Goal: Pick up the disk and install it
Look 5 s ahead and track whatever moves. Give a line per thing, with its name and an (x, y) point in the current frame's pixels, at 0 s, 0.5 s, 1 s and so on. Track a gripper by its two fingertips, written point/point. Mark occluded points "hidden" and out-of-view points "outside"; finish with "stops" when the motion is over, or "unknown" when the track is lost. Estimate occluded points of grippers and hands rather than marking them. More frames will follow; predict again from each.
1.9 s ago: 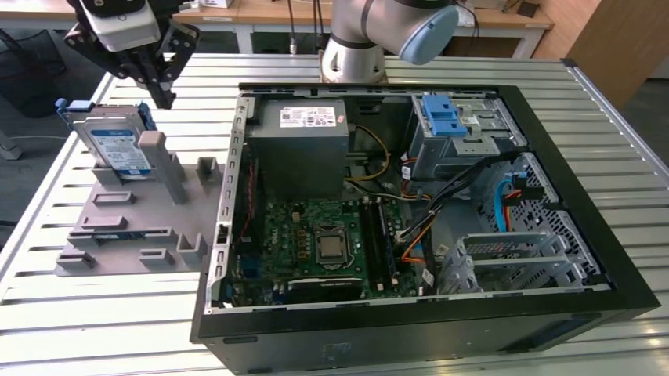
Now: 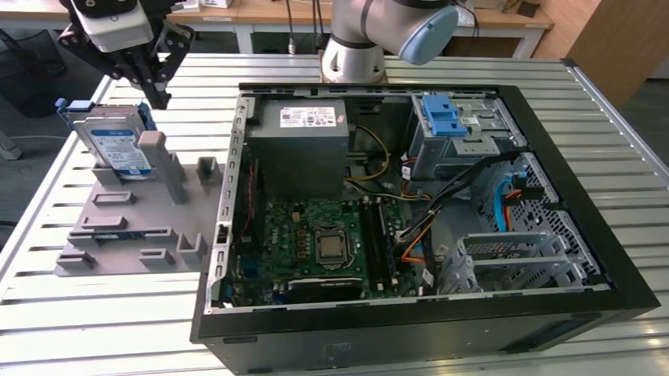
black robot gripper: (156, 109)/(163, 109) (154, 109)/(161, 109) (153, 109)/(160, 109) (144, 107)/(151, 107) (135, 104)/(143, 104) (126, 102)/(134, 102) (117, 99)/(125, 99) (108, 96)/(116, 96) (93, 95)/(101, 95) (79, 93)/(87, 93) (65, 92)/(73, 92)

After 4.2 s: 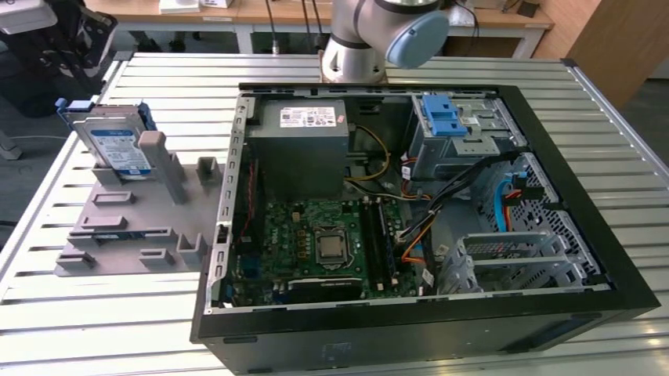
black robot gripper: (87, 94)/(95, 94) (73, 93)/(81, 93) (63, 92)/(71, 92) stops

